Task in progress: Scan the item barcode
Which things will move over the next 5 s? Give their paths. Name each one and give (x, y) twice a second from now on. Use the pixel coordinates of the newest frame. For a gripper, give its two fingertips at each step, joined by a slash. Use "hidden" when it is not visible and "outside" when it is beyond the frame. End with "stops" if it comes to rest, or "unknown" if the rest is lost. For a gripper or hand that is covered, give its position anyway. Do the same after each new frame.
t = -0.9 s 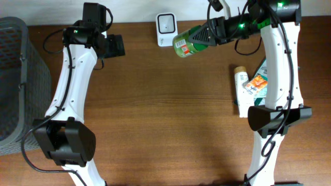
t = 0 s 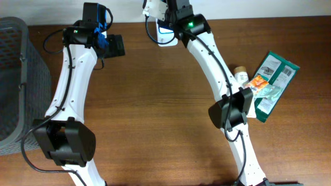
robot's right gripper: (162, 13)/(165, 1) (167, 14)/(169, 2) (170, 21)/(178, 9) (198, 66)/(208, 59) (217, 77)/(234, 70) (220, 63)/(242, 55) (223, 64)/(248, 60) (222, 53)/(250, 47) (225, 55)/(255, 45) (230, 105)/(259, 98) (227, 115)/(253, 109)

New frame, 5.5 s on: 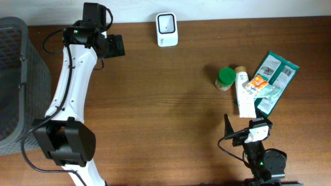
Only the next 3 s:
robot's left gripper: (92, 53)/(119, 48) (89, 45)/(118, 40) (79, 58)/(110, 58) (78, 105)/(108, 106) (83, 116)/(112, 119) stops

